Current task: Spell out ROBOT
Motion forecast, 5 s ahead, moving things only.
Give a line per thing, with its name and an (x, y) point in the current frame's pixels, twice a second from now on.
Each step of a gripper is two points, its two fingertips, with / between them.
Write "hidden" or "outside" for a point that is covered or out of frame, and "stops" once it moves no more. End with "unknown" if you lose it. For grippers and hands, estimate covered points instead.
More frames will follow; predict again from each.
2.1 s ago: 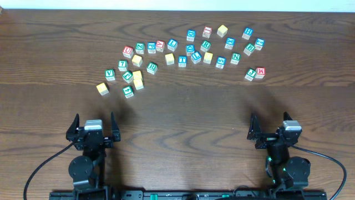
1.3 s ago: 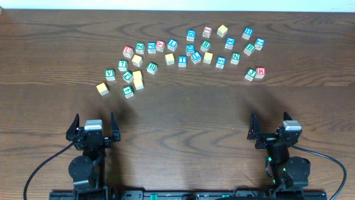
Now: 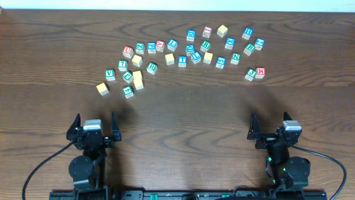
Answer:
robot's left gripper: (80, 115)/(111, 113) (79, 87)/(111, 88) (92, 70)/(120, 71) (93, 71)/(121, 71) (92, 43)/(125, 47) (97, 14)/(130, 17) (122, 18)/(150, 22) (124, 27)/(151, 31) (115, 27)/(142, 30) (106, 28)/(133, 28) (106, 28)/(133, 28)
robot's right gripper: (253, 114)/(283, 113) (254, 114)/(283, 113) (254, 112)/(284, 111) (249, 112)/(278, 106) (245, 62)/(274, 54) (219, 16)/(246, 9) (189, 30)/(210, 24) (192, 35)/(208, 32) (202, 37)/(215, 41) (200, 40)/(212, 44) (199, 41)/(211, 44)

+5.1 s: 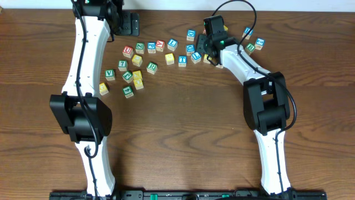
green R letter block: hidden hidden hidden hidden (187, 83) (175, 96) hidden hidden hidden hidden hidden
robot's right gripper: (198, 42)/(210, 45) (201, 43)/(207, 44) (203, 40)/(208, 41) (196, 48)/(201, 47) (184, 80)/(189, 79) (170, 97)/(175, 96) (166, 95)/(171, 94) (162, 93)/(169, 92) (160, 95)/(168, 94) stops

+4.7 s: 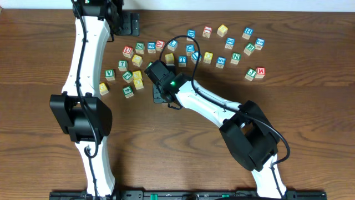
yellow O letter block: (208, 58) (208, 58) hidden (208, 58) (208, 58) (208, 58) (208, 58) hidden hidden hidden (195, 75)
robot's right gripper: (162, 94)/(168, 94) (162, 92)/(171, 93) (171, 59)/(188, 61) (187, 57)/(206, 57) (204, 32)/(219, 34) (202, 43)/(215, 47) (203, 50)/(215, 53) (204, 52)/(213, 55) (206, 54)/(211, 56) (208, 53)/(213, 55) (196, 67)/(201, 67)

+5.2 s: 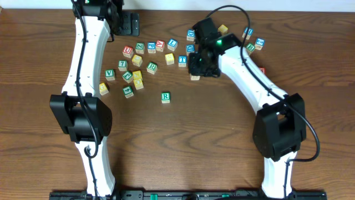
yellow O letter block: (195, 75) (186, 88) (183, 94) (182, 94) (181, 95) stops
robot's right gripper: (192, 72)/(196, 72) (183, 84)/(188, 84) (179, 93)/(184, 93) (178, 93)/(183, 93) (178, 93)/(183, 93) (177, 93)/(183, 93) (176, 94)/(185, 93) (175, 92)/(184, 92) (173, 91)/(182, 90) (172, 87)/(183, 86) (184, 65)/(196, 65)

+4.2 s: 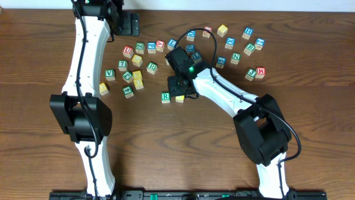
robot's right gripper: (172, 90)/(182, 89) (176, 75)/(187, 75) (195, 60)/(208, 61) (213, 59)/(227, 61) (220, 58)/(235, 60) (229, 56)/(244, 59) (252, 48)/(265, 53) (261, 42)/(274, 48) (252, 33)/(266, 38) (252, 36)/(265, 41) (248, 44)/(259, 49)

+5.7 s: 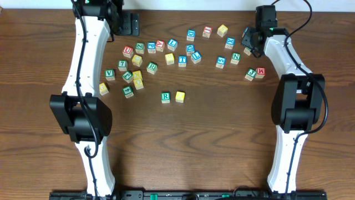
green B letter block: (249, 49) (249, 49) (249, 49) hidden hidden (227, 59) (203, 77) hidden hidden hidden (193, 93)
robot's right gripper: (247, 39)/(258, 44) (247, 40)/(256, 45) (247, 45)/(255, 49) (247, 47)/(253, 50) (254, 35)/(259, 37) (226, 56)/(231, 57) (196, 82)/(202, 81) (188, 93)/(194, 92) (188, 95)/(197, 93) (190, 83)/(199, 82) (183, 62)/(192, 62)

